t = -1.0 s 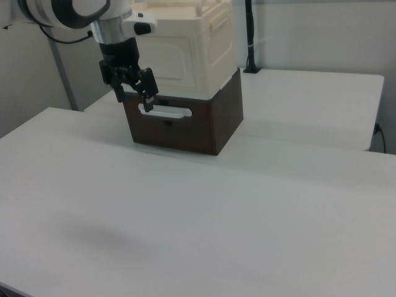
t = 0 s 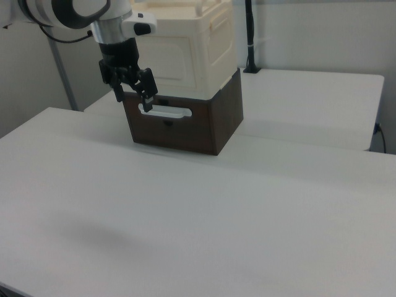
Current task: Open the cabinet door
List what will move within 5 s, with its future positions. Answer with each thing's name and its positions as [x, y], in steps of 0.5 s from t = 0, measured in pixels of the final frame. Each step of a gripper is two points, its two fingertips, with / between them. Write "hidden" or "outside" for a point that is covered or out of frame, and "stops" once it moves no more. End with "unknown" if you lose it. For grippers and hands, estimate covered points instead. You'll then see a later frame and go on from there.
gripper: [148, 110]/[123, 101] [149, 111]/[123, 103] [151, 115]/[125, 107] [148, 114]/[121, 105] [155, 100]/[128, 93] [132, 76]/[106, 73] [135, 68]/[113, 67] [134, 65]/[115, 66] [127, 64]/[116, 64] [129, 63]/[119, 63] [127, 63]/[124, 63]

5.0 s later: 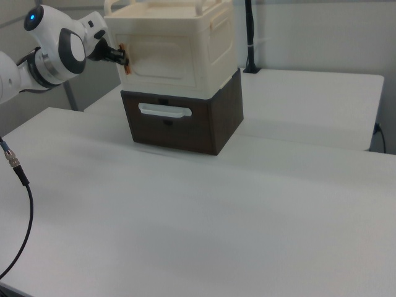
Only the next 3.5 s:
cream cabinet door with orange handle: [156, 60] [156, 60] [154, 62] [153, 64] [151, 66] [149, 69] stops
gripper: [127, 63]/[124, 63] [127, 63]/[124, 63] [124, 65]/[121, 65] [118, 76]/[113, 75] [116, 97]/[93, 97] [121, 105]/[95, 102] [134, 103]/[108, 98] [149, 112]/[124, 105]

